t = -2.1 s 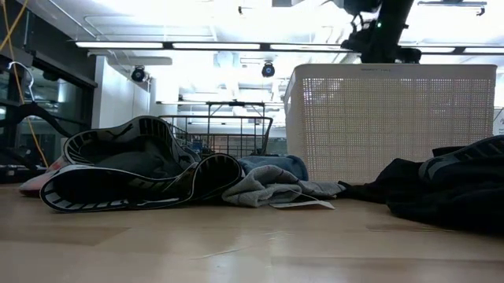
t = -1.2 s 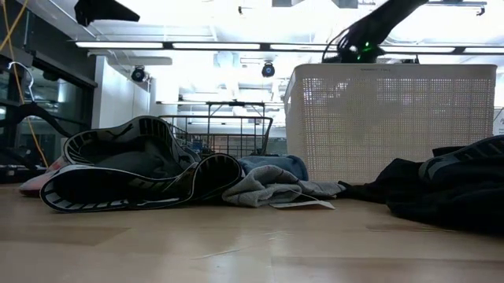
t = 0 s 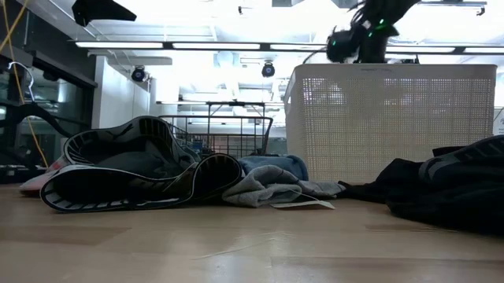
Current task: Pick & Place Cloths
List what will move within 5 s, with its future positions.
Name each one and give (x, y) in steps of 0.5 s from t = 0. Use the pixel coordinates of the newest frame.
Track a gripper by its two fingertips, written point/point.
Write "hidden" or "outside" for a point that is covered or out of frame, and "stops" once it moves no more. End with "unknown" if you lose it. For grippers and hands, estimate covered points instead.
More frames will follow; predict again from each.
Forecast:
white cloth: hidden hidden hidden hidden hidden hidden hidden hidden hidden (469, 156) (433, 121)
black garment: (449, 186) (449, 186) (449, 186) (449, 186) (449, 186) (449, 186) (449, 186) (449, 186) (452, 186) (446, 186) (435, 177)
robot's left gripper: (137, 16)/outside (137, 15)/outside (136, 16)/outside (135, 26)/(133, 1) stops
robot's right gripper: (352, 130)/(360, 132) (353, 97)/(368, 103) (377, 65)/(393, 75) (423, 54)/(445, 62) (464, 60)/(485, 65) outside outside outside outside outside (414, 130)/(416, 131)

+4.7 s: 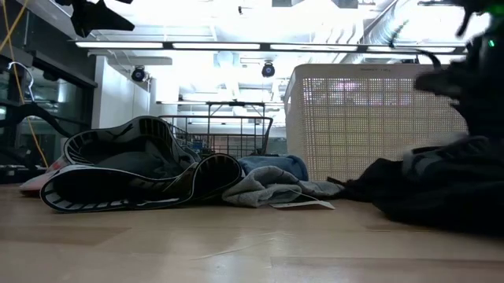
white cloth: (469, 156) (409, 98) (356, 62) (302, 26) (259, 3) (232, 0) (211, 0) stops
black garment: (441, 186) (432, 171) (431, 176) (430, 181) stops
robot's left gripper: (134, 25)/(132, 0) (137, 20)/outside (142, 2)/outside outside outside outside outside outside outside outside outside
robot's right gripper: (468, 176)/(470, 176) (388, 103)/(389, 104) (321, 27)/(322, 29) outside outside outside outside outside outside outside outside

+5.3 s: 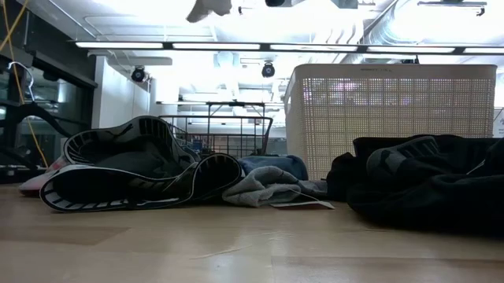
white cloth: (213, 0) (215, 2) (214, 22) (214, 56) (210, 90) (215, 118) (218, 134) (218, 141) (221, 144) (227, 150) (232, 154)
robot's left gripper: outside outside outside (230, 43)/(231, 42) (222, 78)/(223, 77) (223, 104)/(224, 103) (227, 126)/(228, 126) (228, 127)/(229, 126) (230, 125)/(233, 124) (229, 121)/(241, 114) (226, 89)/(235, 78)
robot's right gripper: outside outside outside outside/(279, 4) outside/(280, 7) outside/(280, 8) outside/(282, 11) outside/(285, 16) outside/(285, 16) outside/(284, 15) outside/(290, 19)

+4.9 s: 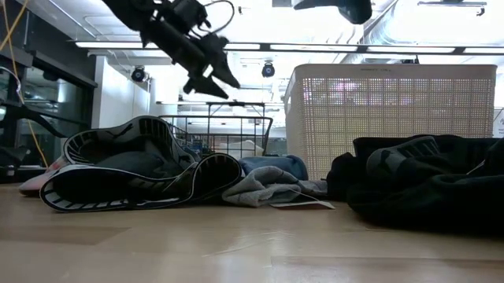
black garment: (429, 184) (429, 184) (429, 184) (429, 184) (429, 184) (429, 184) (429, 184) (432, 184) (439, 184) (442, 171) (428, 105)
robot's left gripper: (227, 96)/(237, 86) (222, 54)/(227, 39) (215, 8)/(215, 1) outside outside outside outside outside stops
robot's right gripper: outside/(290, 21) outside/(297, 13) outside/(356, 29) (399, 21)/(417, 59) (412, 63)/(445, 91) (408, 132)/(457, 145) (375, 133)/(428, 147) (378, 189)/(433, 191) (410, 238)/(472, 229) (456, 207)/(459, 207) (405, 76)/(407, 77)

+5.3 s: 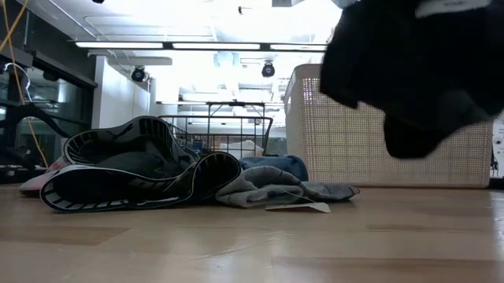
black garment: (419, 64) (350, 22) (303, 0) (277, 0) (272, 0) (260, 0) (239, 0) (235, 0) (232, 0) (229, 0) (223, 0)
robot's right gripper: (373, 34)/(375, 35) outside outside outside outside outside outside outside outside outside outside

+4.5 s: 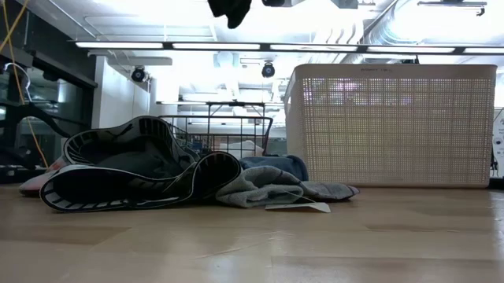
white cloth: (232, 154) (232, 154) (232, 154) (232, 154) (232, 154) (232, 154) (232, 154) (234, 156) (235, 156) (248, 156) (248, 156)
black garment: (229, 0) (223, 0) (214, 16) (205, 32) (205, 60) (215, 101) (220, 127) (206, 141) (211, 141) (224, 140) (221, 145)
black wire basket: (215, 146) (215, 146) (215, 146) (215, 146) (215, 146) (215, 146) (215, 146) (215, 146) (217, 146) (231, 146) (231, 146)
robot's left gripper: outside outside outside outside (217, 40)/(218, 40) (226, 87)/(227, 87) (229, 116)/(230, 115) (213, 144)/(215, 144) (214, 143)/(221, 140) (224, 119)/(234, 112) (217, 78)/(225, 70)

